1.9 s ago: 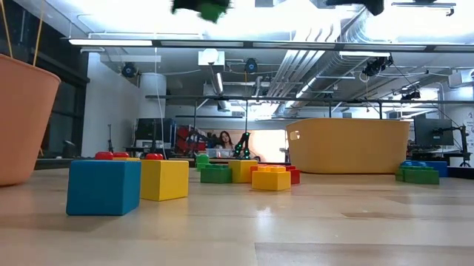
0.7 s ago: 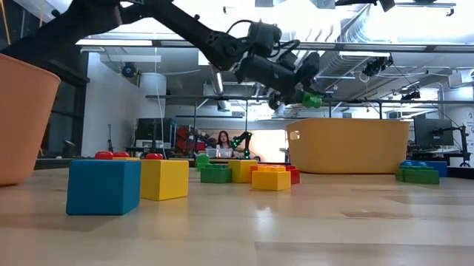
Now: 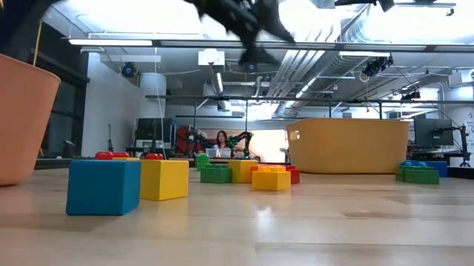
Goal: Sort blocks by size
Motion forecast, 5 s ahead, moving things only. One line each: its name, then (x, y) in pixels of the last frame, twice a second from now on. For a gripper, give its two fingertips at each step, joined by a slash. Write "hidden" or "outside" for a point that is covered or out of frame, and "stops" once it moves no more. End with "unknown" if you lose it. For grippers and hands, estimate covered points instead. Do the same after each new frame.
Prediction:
salmon pink plastic bin: (24, 120) (24, 120) (24, 120) (22, 119) (19, 116) (16, 112) (12, 106) (8, 95) (4, 85) (8, 94) (11, 105)
robot's left gripper: (281, 64)/(293, 44) (195, 52)/(206, 22) (89, 70)/(86, 39) (27, 71)/outside outside outside outside outside outside outside outside
robot's right gripper: outside/(334, 3) outside/(333, 3) outside/(333, 3) outside/(334, 7) outside/(332, 17) (318, 6)/(328, 27) (320, 7)/(329, 28) (320, 7)/(329, 28) (320, 7)/(329, 28) (319, 10)/(329, 30) (318, 13)/(328, 32)

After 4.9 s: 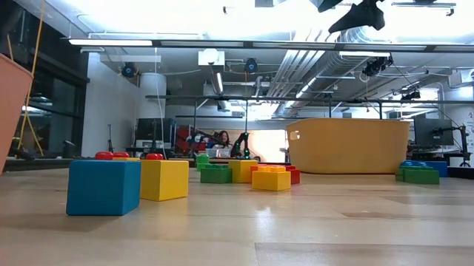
robot's left gripper: outside outside outside outside outside outside (273, 38)/(273, 38) (306, 88)/(309, 86) (293, 62)/(303, 53) (259, 25)/(266, 5) (121, 23)/(121, 22)
robot's right gripper: (318, 13)/(328, 32) (318, 12)/(328, 32) (318, 12)/(328, 32) (318, 12)/(327, 32) (317, 12)/(327, 31) outside/(316, 1) outside outside outside outside outside

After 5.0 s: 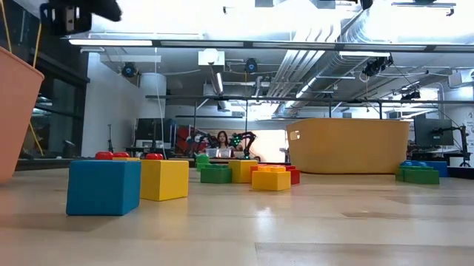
salmon pink plastic bin: (16, 111) (16, 111) (26, 113) (36, 115) (44, 117) stops
green studded brick: (408, 174) (408, 174) (408, 174) (408, 174) (408, 174) (408, 174) (408, 174) (399, 167) (376, 152) (353, 136) (242, 60)
robot's left gripper: (121, 23)/(121, 22) outside (15, 98)/(15, 98) (81, 93)/(81, 93) (131, 17)/(131, 17) (141, 17)/(141, 17) stops
robot's right gripper: outside outside/(314, 4) outside/(314, 5) outside/(314, 5) (293, 3)/(299, 31) (388, 109)/(400, 112) (396, 153)/(431, 159) (395, 174)/(431, 176) (400, 181)/(431, 181) (368, 158)/(382, 160) (224, 42)/(232, 54)

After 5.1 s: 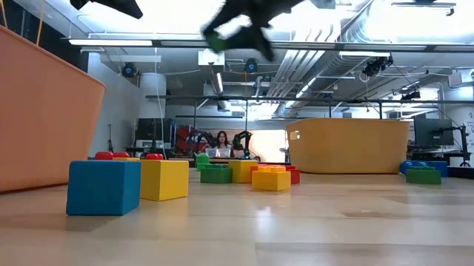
green studded brick: (216, 41) (87, 10) hidden hidden hidden hidden hidden hidden hidden hidden hidden
small red brick: (154, 164) (154, 164) (154, 164) (154, 164) (154, 164) (154, 164) (154, 164) (153, 164) (154, 161) (163, 145) (171, 129)
robot's left gripper: (142, 17)/(142, 17) (143, 16)/(143, 16) (141, 14)/(141, 14) (143, 22)/(143, 22) (173, 86)/(185, 83) (156, 142)/(177, 142) (154, 155)/(176, 155) (150, 147)/(172, 148) (147, 153)/(171, 154) (146, 167)/(169, 168) (161, 167)/(169, 167)
robot's right gripper: (201, 34)/(209, 48) outside/(79, 13) outside/(68, 34) (220, 88)/(224, 99) (295, 57)/(307, 77) (310, 52)/(323, 75) (310, 51)/(323, 74) (310, 51)/(323, 74) (311, 51)/(323, 74) (316, 44)/(328, 70) (316, 44)/(328, 69)

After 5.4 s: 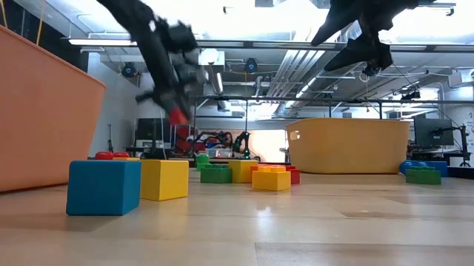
robot's left gripper: (180, 121)/(186, 119) (104, 5)/outside (7, 20)/outside (135, 74)/(152, 57) (134, 134)/(150, 137) (114, 143)/(128, 148) (120, 153)/(135, 156) (118, 146)/(131, 147) (124, 149)/(133, 149) (122, 152)/(131, 153) (116, 152)/(125, 153)

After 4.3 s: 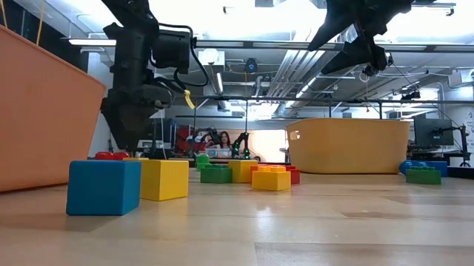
large red brick: (112, 166) (111, 166) (110, 166) (107, 166) (103, 166) (113, 166) (127, 143) (124, 37) hidden hidden hidden
yellow cube block: (136, 171) (136, 171) (136, 171) (139, 168) (144, 166) (152, 172) stops
robot's left gripper: (123, 149)/(131, 150) (117, 152)/(126, 153) (116, 152)/(125, 153) (119, 152)/(129, 153) (108, 162)/(119, 164) (120, 163)/(130, 163) (146, 144)/(150, 144) (141, 29)/(143, 21) outside (122, 53)/(143, 36) (196, 142)/(216, 134)
robot's right gripper: (309, 51)/(322, 73) (309, 52)/(322, 73) (310, 52)/(322, 73) (310, 52)/(322, 73) (310, 52)/(322, 73) (310, 52)/(322, 73) (310, 53)/(322, 73) (307, 58)/(319, 73) (304, 67)/(317, 79) (298, 61)/(311, 77) (292, 52)/(306, 71)

